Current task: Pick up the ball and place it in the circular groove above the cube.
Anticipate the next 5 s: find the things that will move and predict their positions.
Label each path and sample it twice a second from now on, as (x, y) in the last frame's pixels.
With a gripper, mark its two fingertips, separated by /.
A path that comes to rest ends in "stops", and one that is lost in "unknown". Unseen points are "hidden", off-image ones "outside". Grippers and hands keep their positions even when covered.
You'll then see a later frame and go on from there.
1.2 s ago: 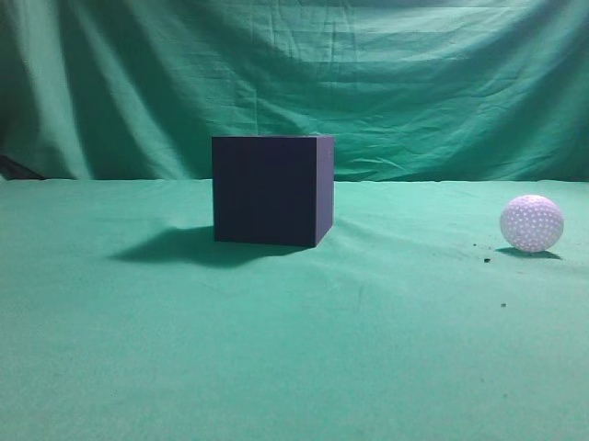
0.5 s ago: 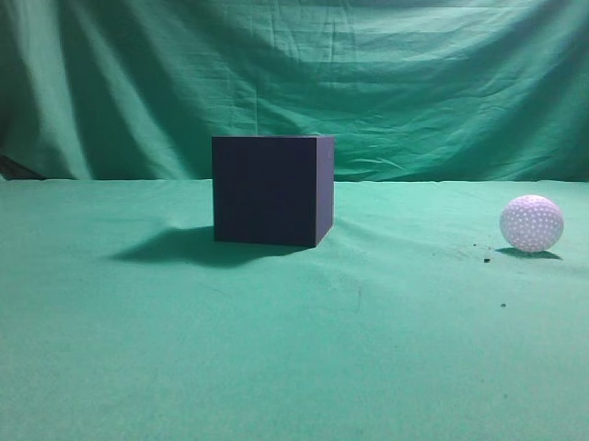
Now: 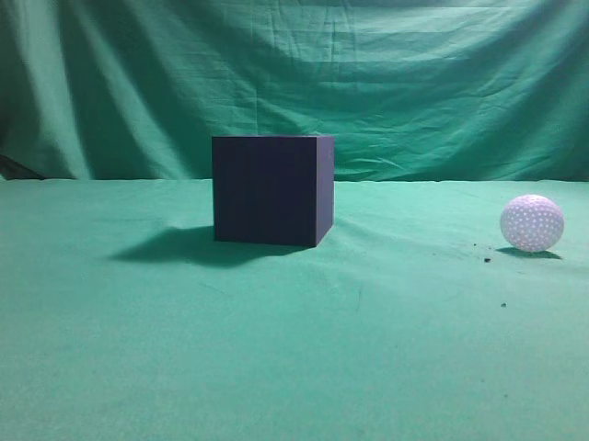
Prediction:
white dimpled ball: (532, 223) (532, 223) (532, 223) (532, 223) (532, 223) (533, 223) (514, 207) (395, 108) (292, 35) (276, 100) (278, 136)
robot's right gripper: outside outside outside outside (547, 117)/(566, 117) (492, 212)/(549, 203) (505, 239)/(536, 234) (438, 74)/(467, 75) (265, 44)/(296, 49) (253, 109)/(282, 109) (236, 98)/(288, 98)

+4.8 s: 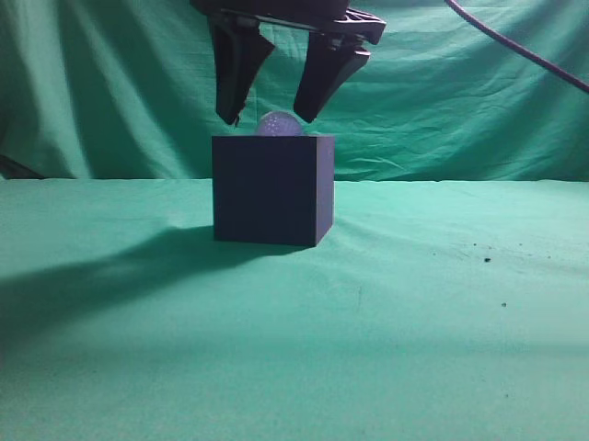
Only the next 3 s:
robot's right gripper: (241, 117)/(291, 115) outside outside stops

